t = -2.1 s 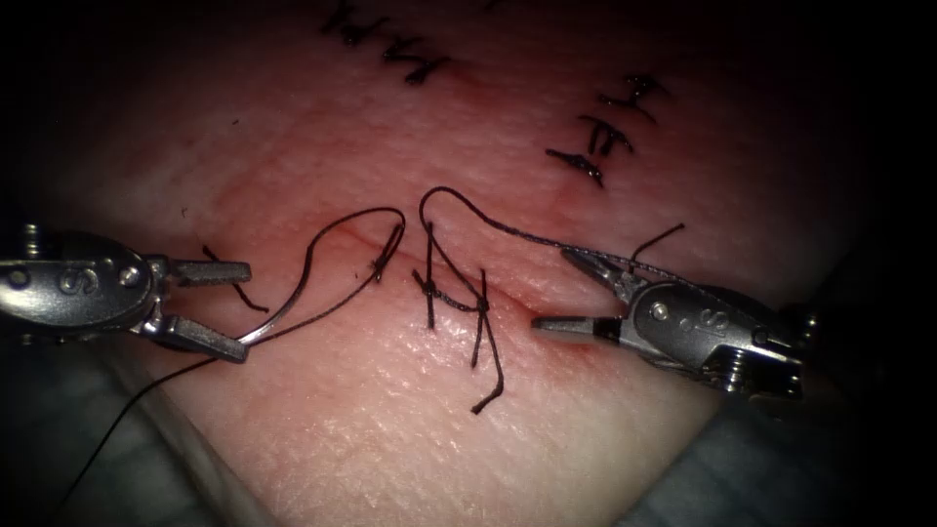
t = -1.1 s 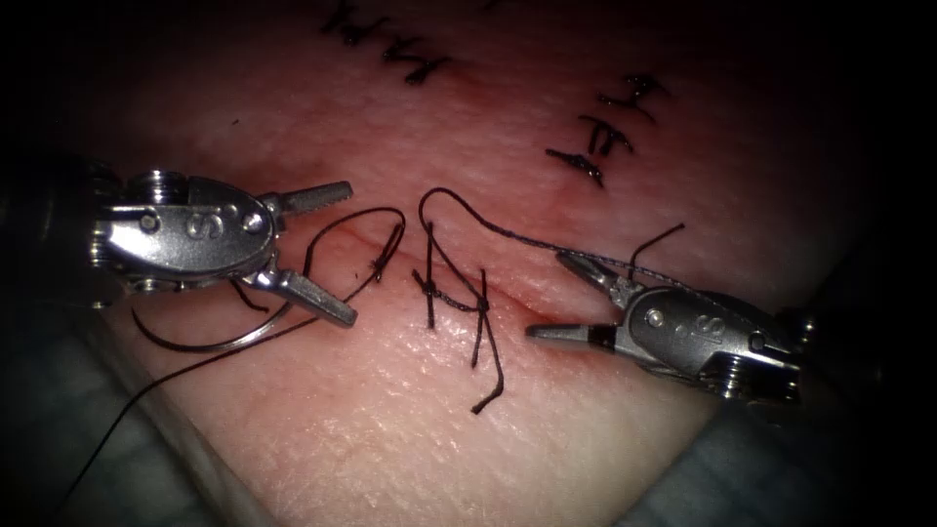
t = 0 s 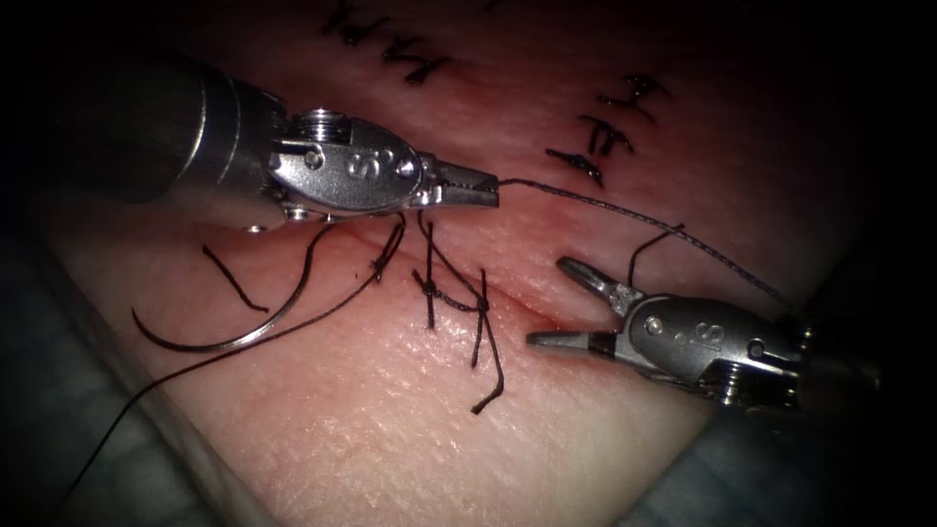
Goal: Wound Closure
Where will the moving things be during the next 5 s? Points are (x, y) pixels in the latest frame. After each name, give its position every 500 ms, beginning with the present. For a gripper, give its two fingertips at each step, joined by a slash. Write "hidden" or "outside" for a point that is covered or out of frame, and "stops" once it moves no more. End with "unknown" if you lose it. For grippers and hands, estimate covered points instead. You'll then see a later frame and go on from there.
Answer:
long black suture thread: (568, 195) (577, 122) (587, 92) (591, 88) (592, 89) (594, 89) (597, 87) (605, 82) (612, 77) (662, 73) (696, 81)
left gripper: (498, 183)/(498, 198) (509, 116)/(509, 133) (519, 93)/(521, 110) (524, 96)/(526, 112) (527, 97)/(529, 113) (531, 97)/(532, 115) (535, 96)/(536, 113) (540, 90)/(541, 108) (545, 85)/(547, 102) (625, 69)/(626, 83) (696, 82)/(695, 93)
right gripper: (558, 262)/(527, 340) (535, 265)/(502, 337) (517, 242)/(479, 304) (504, 224)/(460, 280) (479, 217)/(434, 271) (454, 209)/(408, 262) (458, 210)/(412, 262) (504, 221)/(459, 277) (550, 233)/(507, 291) (566, 273)/(525, 337) (566, 314)/(523, 380)

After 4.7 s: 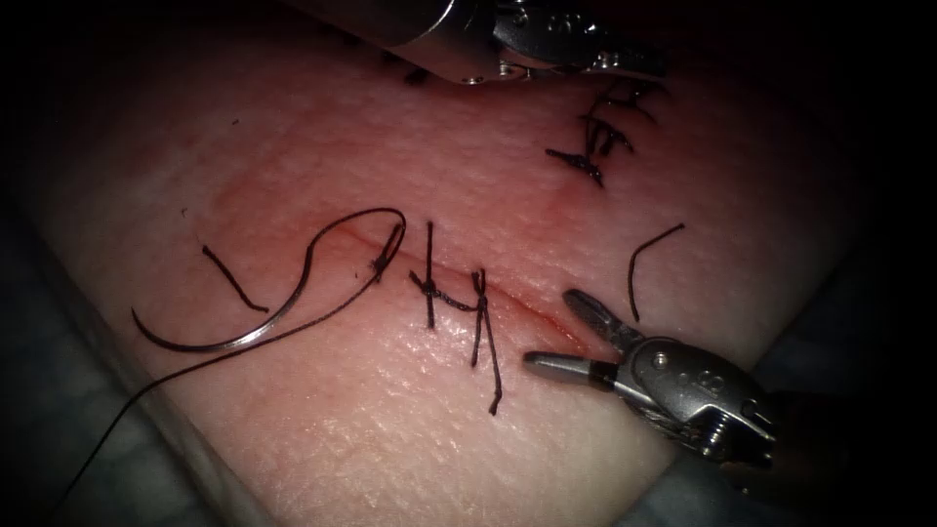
long black suture thread: (685, 70) (703, 88) (695, 89) (688, 90) (693, 95) (698, 100) (698, 102) (697, 103) stops
left gripper: (665, 62)/(665, 73) (717, 95)/(714, 107) (672, 87)/(665, 142) (627, 79)/(616, 176) (577, 66)/(565, 183) (518, 49)/(505, 176) (459, 76)/(444, 206) (433, 150)/(414, 277) (453, 252)/(425, 375) (478, 338)/(441, 455) (513, 358)/(474, 464)
right gripper: (565, 293)/(524, 359) (567, 328)/(523, 394) (568, 333)/(524, 399) (569, 339)/(526, 405) (575, 329)/(532, 396) (591, 283)/(552, 351) (594, 239)/(560, 308) (587, 219)/(557, 288) (585, 214)/(556, 284) stops

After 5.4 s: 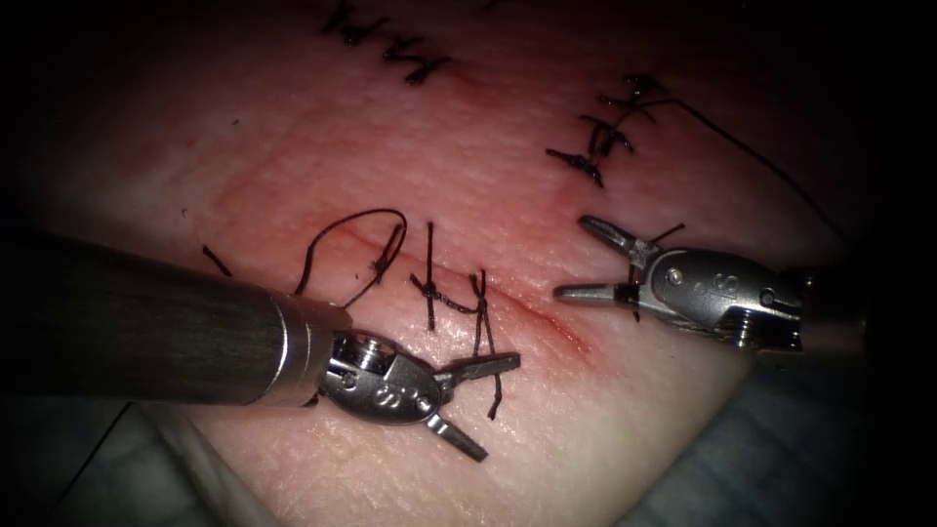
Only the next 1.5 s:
left gripper: (520, 360)/(483, 457) (523, 394)/(517, 410) stops

